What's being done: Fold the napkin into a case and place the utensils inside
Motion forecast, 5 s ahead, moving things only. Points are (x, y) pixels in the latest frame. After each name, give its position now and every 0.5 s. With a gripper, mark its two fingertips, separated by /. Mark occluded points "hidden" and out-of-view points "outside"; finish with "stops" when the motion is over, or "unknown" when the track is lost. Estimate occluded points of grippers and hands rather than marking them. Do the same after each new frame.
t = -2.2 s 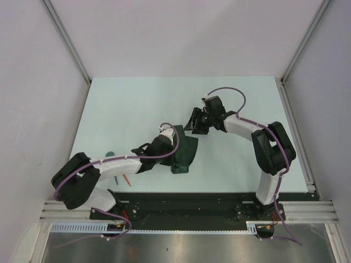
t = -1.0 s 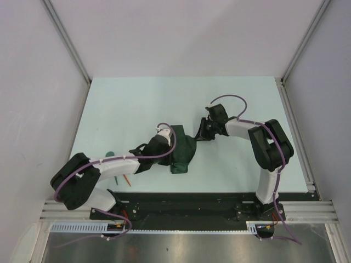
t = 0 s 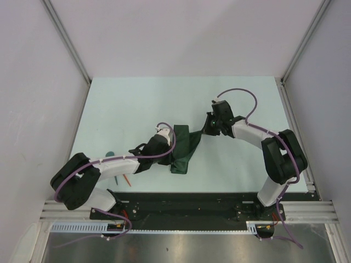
robot's left gripper: (174, 158)/(174, 158) (175, 158)/(175, 158) (176, 159)/(176, 159) (166, 145)/(174, 145) (166, 137)/(171, 136) (172, 133)/(172, 133) (171, 134)/(172, 134) (164, 133)/(175, 131) (169, 135)/(174, 134) (173, 134)/(173, 134) (174, 134)/(174, 134)
robot's right gripper: (201, 132)/(201, 132) (185, 130)/(185, 130) (180, 127)/(180, 127) (178, 125)/(178, 125) (178, 126)/(178, 126) (176, 127)/(176, 127) (174, 127)/(174, 127) (174, 128)/(174, 128) (173, 128)/(173, 128) (179, 130)/(182, 133) (179, 144)/(179, 145)

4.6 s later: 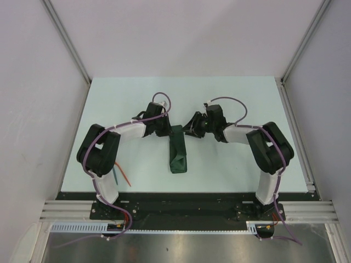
robot's left gripper: (173, 134)/(173, 134) (174, 133)/(174, 133) (174, 134)/(174, 134) (174, 134)/(174, 134) (176, 135)/(176, 135) (178, 135)/(178, 135) (176, 134)/(180, 132) (170, 131)/(177, 128) (170, 129)/(177, 127) (173, 129)/(174, 129) (174, 130)/(174, 130)
robot's right gripper: (181, 130)/(185, 133) (178, 147)/(178, 147) (177, 163)/(178, 163) (178, 154)/(179, 154) (178, 140)/(181, 140) (176, 140)/(180, 139) (176, 141)/(180, 141) (177, 139)/(179, 139) (177, 138)/(180, 138) (178, 135)/(181, 136) (176, 133)/(177, 133)

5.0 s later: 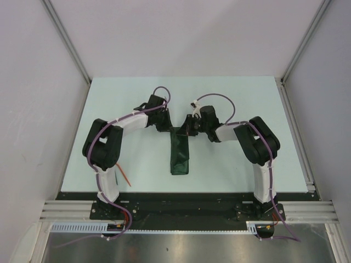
robot's left gripper: (174, 130)/(174, 130) (173, 132)/(173, 132) (174, 132)/(174, 132) (173, 134)/(173, 134) (173, 134)/(173, 134) (174, 134)/(174, 134) (174, 135)/(174, 135) (172, 136)/(175, 135) (171, 137)/(175, 135) (171, 136)/(176, 134) (173, 135)/(173, 135)

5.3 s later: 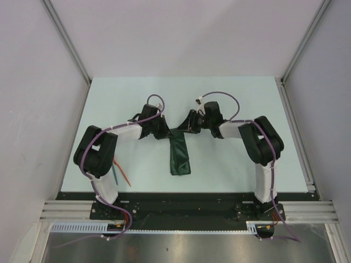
robot's left gripper: (173, 136)/(173, 136) (176, 135)/(176, 135) (179, 135)/(179, 135) (179, 135)/(179, 135) (173, 134)/(178, 130) (167, 134)/(173, 132) (170, 137)/(184, 130) (177, 134)/(182, 131) (180, 132)/(180, 132) stops
robot's right gripper: (177, 129)/(180, 130) (175, 141)/(180, 141) (176, 139)/(181, 138) (179, 138)/(179, 138) (183, 140)/(183, 140) (183, 140)/(183, 140) (180, 140)/(180, 140) (179, 139)/(179, 139) (178, 140)/(181, 139) (182, 136)/(187, 137) (181, 135)/(184, 137)

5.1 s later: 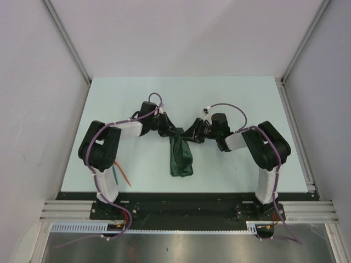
robot's left gripper: (180, 133)/(180, 133) (181, 134)/(181, 134) (179, 133)/(181, 131) (169, 129)/(170, 129) (172, 132)/(174, 132) (172, 135)/(174, 135) (173, 136)/(176, 136) (174, 136)/(174, 136) (174, 132)/(176, 132) (173, 136)/(177, 137) (173, 136)/(173, 136)

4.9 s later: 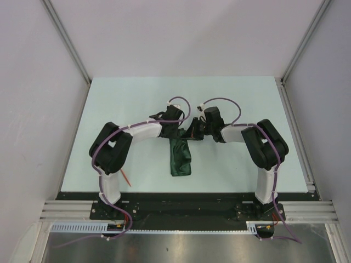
dark green napkin: (180, 153) (181, 153) (180, 154) (178, 154) (174, 152) (172, 151) (173, 151) stops
robot's left gripper: (173, 136)/(173, 136) (174, 131)/(174, 131) (174, 133)/(174, 133) (174, 135)/(174, 135) (168, 134)/(168, 134) (163, 136)/(163, 136) stops
robot's right gripper: (182, 137)/(182, 137) (181, 138)/(181, 138) (177, 139)/(177, 139) (173, 140)/(173, 140) (168, 138)/(168, 138) (164, 137)/(166, 138) (167, 136)/(170, 137) (168, 135)/(169, 135) (164, 136)/(164, 136) (162, 136)/(162, 136) (166, 134)/(166, 134)

